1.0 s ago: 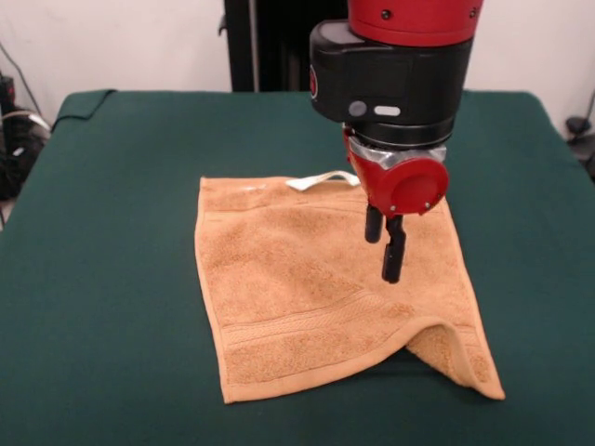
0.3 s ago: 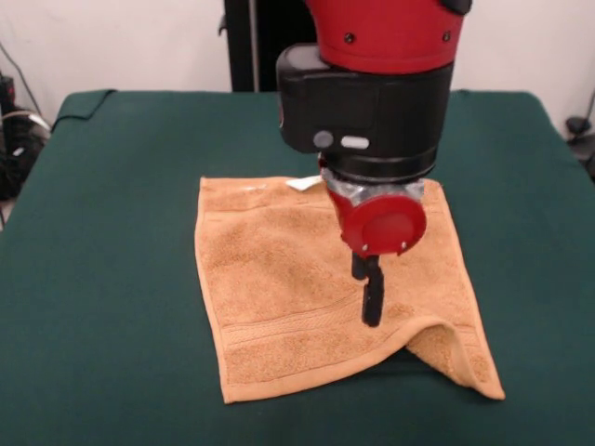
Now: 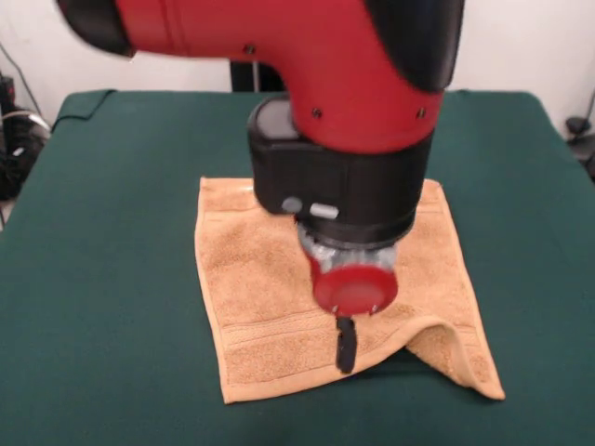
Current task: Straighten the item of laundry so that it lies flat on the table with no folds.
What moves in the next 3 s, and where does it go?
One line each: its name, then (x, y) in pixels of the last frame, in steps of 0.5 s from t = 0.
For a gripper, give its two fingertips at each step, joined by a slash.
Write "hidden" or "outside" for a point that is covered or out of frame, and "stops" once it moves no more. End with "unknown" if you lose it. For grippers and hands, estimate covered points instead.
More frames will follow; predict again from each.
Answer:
gripper: (347, 308)/(351, 347) (315, 343)/(313, 389) (264, 379)/(253, 428) (221, 396)/(202, 444) (217, 401)/outside (236, 388)/(217, 439) (185, 325)/(164, 376)

